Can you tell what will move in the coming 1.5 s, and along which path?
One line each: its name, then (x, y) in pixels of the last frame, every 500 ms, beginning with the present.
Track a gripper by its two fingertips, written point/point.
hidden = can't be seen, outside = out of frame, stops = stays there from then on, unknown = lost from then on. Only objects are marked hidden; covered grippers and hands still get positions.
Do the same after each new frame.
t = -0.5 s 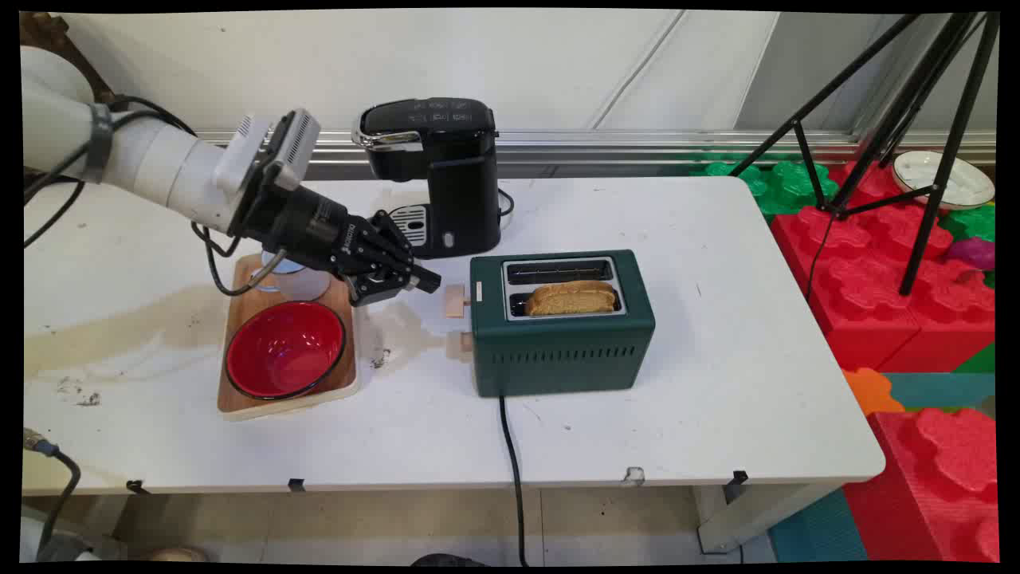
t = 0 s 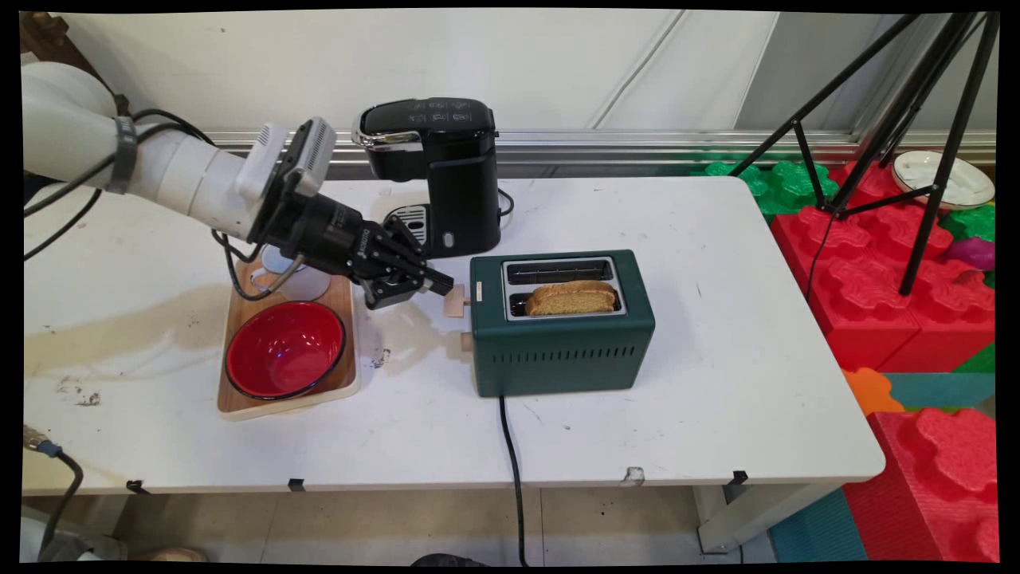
black robot gripper: (448, 292)/(453, 282) (459, 297)/(464, 288) (459, 305)/(464, 297) (459, 317)/(464, 309)

